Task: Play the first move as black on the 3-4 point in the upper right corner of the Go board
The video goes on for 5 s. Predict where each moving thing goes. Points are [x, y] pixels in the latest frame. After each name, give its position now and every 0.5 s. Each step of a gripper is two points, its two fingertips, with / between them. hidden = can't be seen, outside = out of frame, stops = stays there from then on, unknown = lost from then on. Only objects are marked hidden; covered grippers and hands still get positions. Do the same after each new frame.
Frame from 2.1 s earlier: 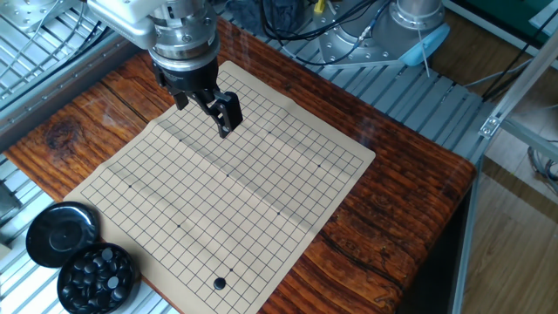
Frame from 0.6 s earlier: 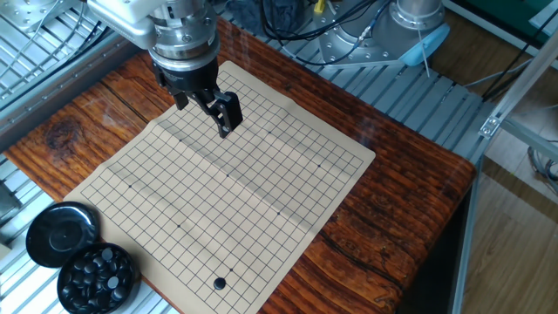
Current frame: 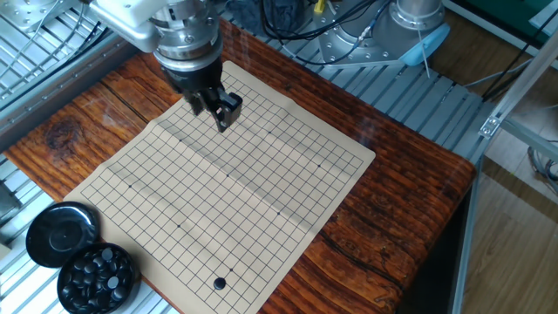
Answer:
gripper: [213, 119]/[212, 119] [218, 115]/[217, 114] [218, 113]/[217, 113] [217, 120]/[217, 120] [203, 126]/[203, 125] [180, 137]/[180, 137] [156, 160]/[155, 159] [150, 166]/[149, 165] [142, 172]/[142, 171] [115, 198]/[115, 198] [86, 228]/[86, 228]

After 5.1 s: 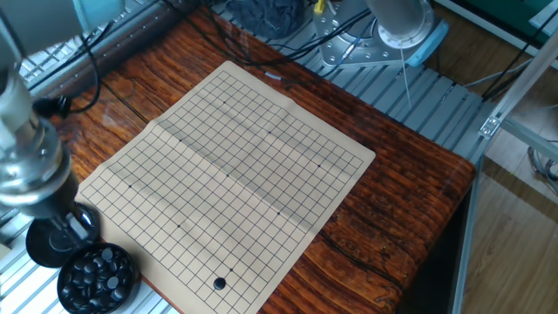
gripper: [84, 234]/[84, 233] [80, 251]/[80, 250] [77, 273]/[76, 273] [84, 277]/[81, 275] [95, 282]/[88, 278] [94, 275]/[93, 274] [103, 257]/[103, 256] [110, 249]/[108, 248] [102, 275]/[96, 271] [102, 294]/[94, 288] [112, 295]/[102, 290]

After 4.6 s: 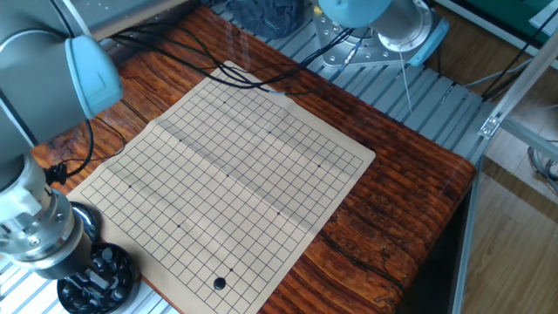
gripper: [102, 294]/[94, 289] [113, 295]/[103, 290] [117, 295]/[107, 290] [118, 296]/[108, 291] [120, 297]/[110, 293] [122, 299]/[111, 294] [125, 299]/[114, 295] stops

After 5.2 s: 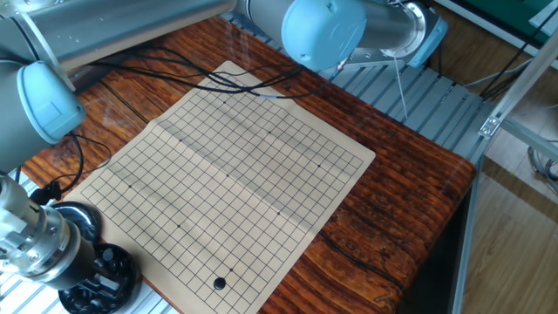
gripper: [122, 297]/[115, 294] [119, 292]/[110, 289] [116, 289]/[106, 286] [109, 288]/[98, 284] [112, 291]/[100, 287] [117, 292]/[105, 288] [123, 290]/[106, 286] [119, 282]/[99, 283] [119, 281]/[101, 283] [125, 282]/[107, 285] [126, 282]/[110, 285]

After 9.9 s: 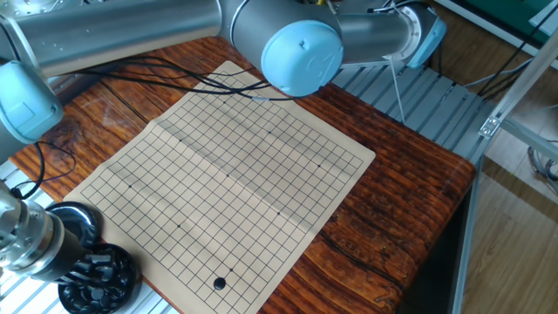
gripper: [114, 283]/[100, 285] [115, 280]/[101, 282] [115, 280]/[101, 282] [115, 280]/[102, 283] [103, 291]/[92, 292] [102, 294]/[91, 295] [108, 288]/[98, 289] [110, 286]/[100, 287] [116, 280]/[105, 280] [116, 279]/[104, 279] [115, 284]/[102, 285]

